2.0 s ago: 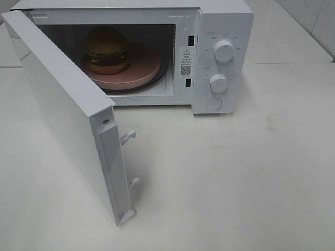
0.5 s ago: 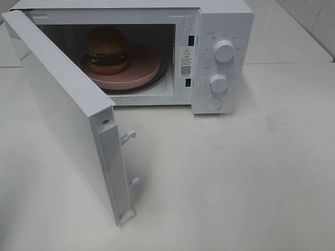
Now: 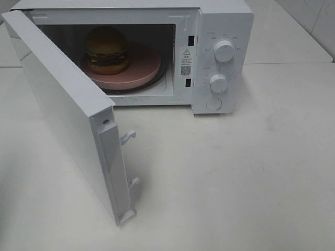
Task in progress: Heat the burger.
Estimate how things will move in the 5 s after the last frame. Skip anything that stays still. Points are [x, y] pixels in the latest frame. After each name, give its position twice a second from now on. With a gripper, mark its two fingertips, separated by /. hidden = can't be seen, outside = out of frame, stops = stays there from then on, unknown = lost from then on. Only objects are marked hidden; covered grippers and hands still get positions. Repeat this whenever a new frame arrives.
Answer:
white microwave door: [74, 111] [74, 111] [74, 111] [74, 111] [74, 111] [96, 93] [109, 68] [109, 66] stops
left gripper: outside outside outside [1, 95]/[0, 92] [19, 90]/[17, 85] [62, 82]/[60, 76] [88, 67]/[85, 63] [124, 61]/[121, 58] [149, 53]/[145, 50] [164, 71]/[160, 67] [178, 110]/[173, 106]

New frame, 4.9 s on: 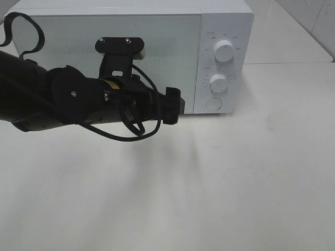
left gripper: [182, 102]/[177, 97] [162, 140]/[156, 139] [102, 136]/[63, 139] outside outside outside outside outside outside outside outside

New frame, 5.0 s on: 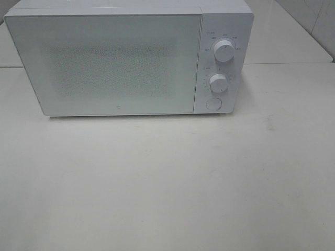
right gripper: outside outside outside [302, 68]/[306, 60] [280, 80]/[294, 76] [257, 91]/[282, 93] [235, 100]/[269, 105] [215, 96]/[252, 99] [205, 91]/[242, 93] [202, 85]/[238, 87] [200, 80]/[235, 82]

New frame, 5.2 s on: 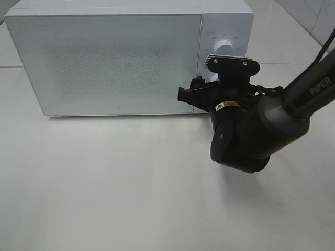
right gripper: [199, 79]/[234, 81] [202, 81]/[236, 83] [202, 80]/[236, 82] [203, 80]/[234, 82] [206, 80]/[230, 82] [209, 80]/[227, 82] [210, 77]/[227, 85] [217, 74]/[222, 91] [217, 74]/[219, 92] [218, 74]/[215, 92] [220, 74]/[212, 92]

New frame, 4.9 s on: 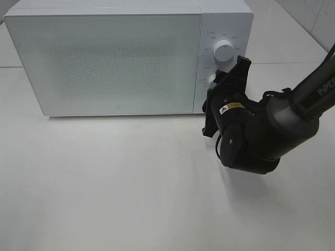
right gripper: [220, 74]/[212, 92] [220, 74]/[212, 92] [220, 74]/[212, 92] [219, 72]/[212, 99] [214, 72]/[216, 107] [208, 87]/[223, 100] [218, 127]/[229, 112] [253, 168]/[258, 155] [284, 183]/[288, 168] outside outside

